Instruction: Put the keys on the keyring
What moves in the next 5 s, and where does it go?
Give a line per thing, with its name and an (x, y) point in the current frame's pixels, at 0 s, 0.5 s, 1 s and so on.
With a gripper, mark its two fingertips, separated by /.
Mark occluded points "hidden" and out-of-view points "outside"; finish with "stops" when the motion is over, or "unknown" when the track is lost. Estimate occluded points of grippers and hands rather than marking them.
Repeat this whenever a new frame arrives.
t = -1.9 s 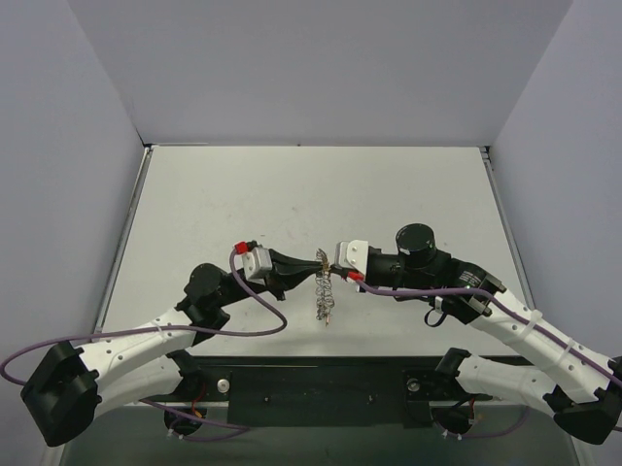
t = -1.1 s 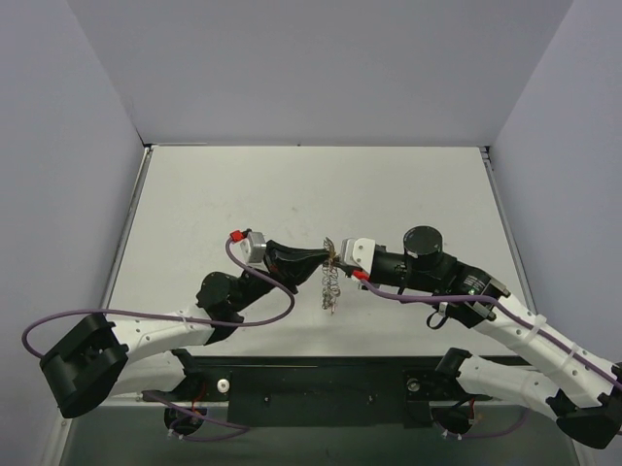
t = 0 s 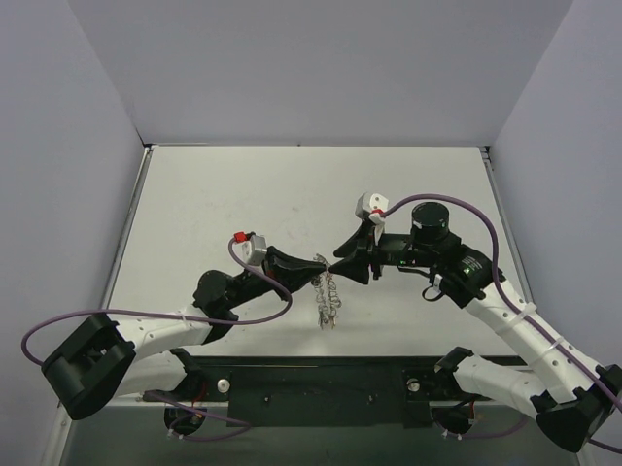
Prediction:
large keyring with small rings and keys: (326, 291) (328, 295) (324, 289) (323, 290) (323, 291) (324, 293) (332, 294) (343, 294) (348, 296) stops
robot's left gripper: (324, 266)/(324, 266) (324, 269)/(324, 269) (324, 271)/(324, 271) (324, 270)/(324, 270) (324, 270)/(324, 270) (325, 269)/(325, 269) (326, 268)/(326, 270) (322, 262)/(323, 271) (334, 256)/(337, 276) (343, 272)/(343, 283) (351, 274)/(351, 284)
robot's right gripper: (330, 267)/(333, 253) (330, 277)/(332, 261) (328, 273)/(329, 268) (328, 273)/(329, 266) (328, 271)/(329, 268) (328, 269)/(329, 266) (333, 271)/(334, 269) (347, 276)/(348, 273) (355, 278)/(356, 275) stops

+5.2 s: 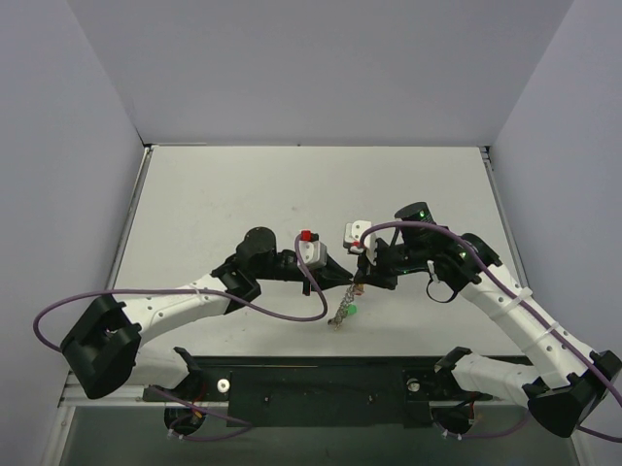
large keyring with small rings and keys: (348, 299) (351, 299) (347, 300) (338, 291) (324, 288) (327, 301) (325, 300) (323, 296) (321, 292) (321, 289) (318, 287)
robot's left gripper: (352, 277)/(352, 281) (353, 280)/(353, 280) (347, 282)/(347, 282) (335, 273)/(335, 273) (324, 267)/(324, 267) (323, 279)/(323, 279) (323, 281)/(323, 281) (323, 275)/(323, 275) (320, 272)/(320, 272) (320, 267)/(320, 267) (318, 265)/(318, 265)
robot's right gripper: (354, 281)/(354, 278) (354, 281)/(354, 278) (350, 278)/(352, 265) (337, 266)/(343, 254) (337, 272)/(341, 256) (337, 291)/(336, 272) (331, 284)/(330, 276) (330, 281)/(330, 278) (329, 279)/(329, 276) (326, 275)/(327, 273) (326, 267)/(327, 266)

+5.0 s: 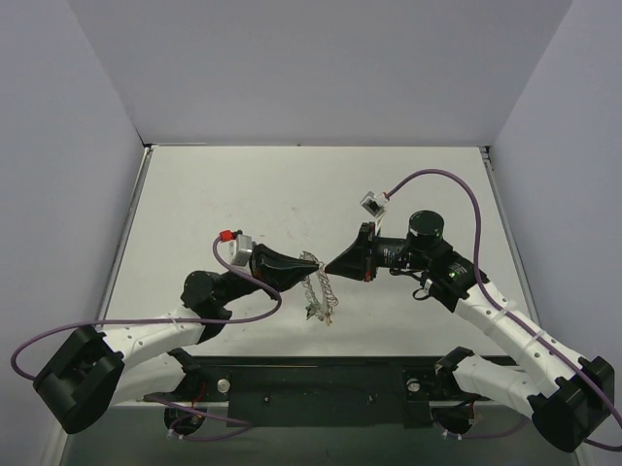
robot's right gripper: (326, 267)/(327, 266) (323, 271)/(324, 269) (322, 273)/(322, 272) (324, 274)/(325, 273) (326, 278)/(328, 273) (330, 284)/(330, 267) (324, 279)/(323, 268) (323, 278)/(322, 271) (322, 275)/(322, 272) (330, 271)/(331, 268) (327, 275)/(327, 261)

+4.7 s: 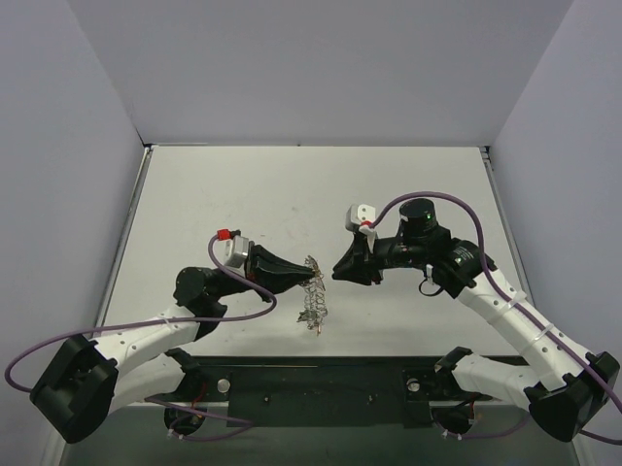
large keyring with small rings and keys: (314, 294) (322, 294) (321, 294) (317, 295) (317, 295) (330, 300) (348, 304) (354, 306) (355, 307) (350, 306) (336, 300)
robot's left gripper: (313, 272)/(313, 272) (317, 272)/(317, 272) (317, 272)/(317, 272) (317, 273)/(317, 273) (317, 272)/(317, 272) (313, 269)/(314, 276) (327, 265)/(332, 290) (343, 272)/(346, 288) (351, 279)/(353, 293) (353, 286)/(353, 286) (333, 283)/(333, 283)
robot's right gripper: (332, 275)/(333, 269) (320, 274)/(320, 262) (321, 279)/(321, 269) (320, 276)/(320, 273) (320, 276)/(320, 273) (330, 282)/(330, 279) (354, 285)/(353, 282) (359, 290)/(358, 286) (357, 288)/(357, 285) (356, 288)/(355, 284) (351, 298)/(350, 283)

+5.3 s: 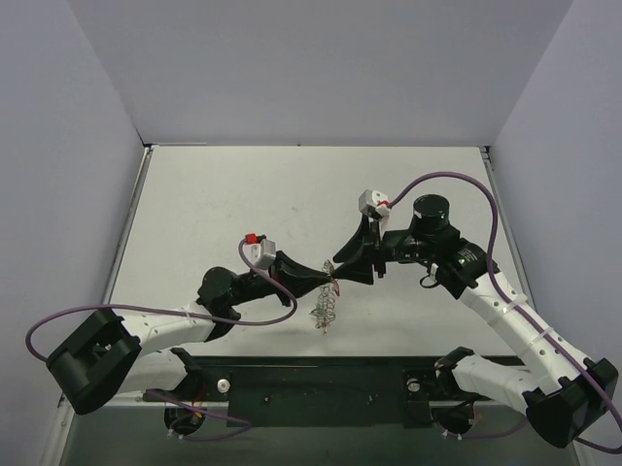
large keyring with small rings and keys: (327, 296) (331, 297) (329, 295) (328, 293) (322, 294) (316, 296) (313, 293) (315, 290) (322, 291) stops
robot's left gripper: (329, 277)/(329, 277) (326, 274)/(326, 274) (325, 273)/(325, 273) stops
robot's right gripper: (332, 273)/(333, 259) (333, 276)/(334, 264) (332, 278)/(333, 269) (330, 279)/(330, 274) (330, 279)/(330, 277) (327, 279)/(327, 277) (323, 278)/(323, 276) (324, 275)/(324, 271) (335, 286)/(334, 270) (329, 283)/(328, 269) (325, 275)/(324, 265)

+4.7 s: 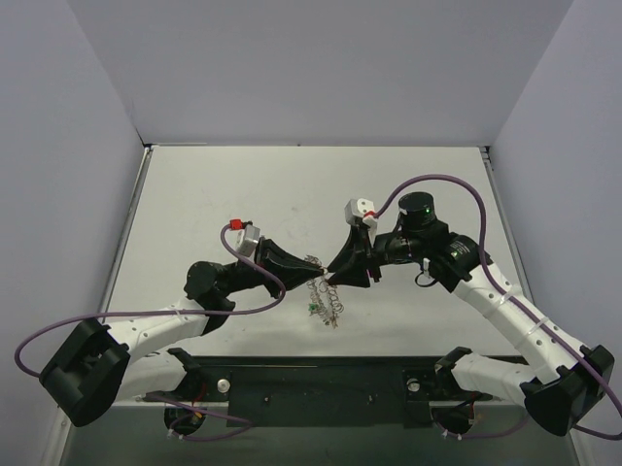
large keyring with small rings and keys: (324, 291) (328, 293) (325, 293) (323, 295) (321, 294) (335, 296) (352, 302) stops
robot's left gripper: (322, 269)/(322, 269) (323, 269)/(323, 269) (323, 269)/(323, 269) (323, 269)/(323, 269) (322, 269)/(322, 269) (307, 256)/(309, 273) (334, 267)/(336, 281) (350, 277)/(351, 286) (353, 280)/(354, 286) stops
robot's right gripper: (328, 280)/(327, 269) (324, 272)/(324, 265) (326, 276)/(326, 270) (326, 274)/(326, 270) (324, 272)/(324, 269) (340, 278)/(341, 275) (355, 283)/(355, 280) stops

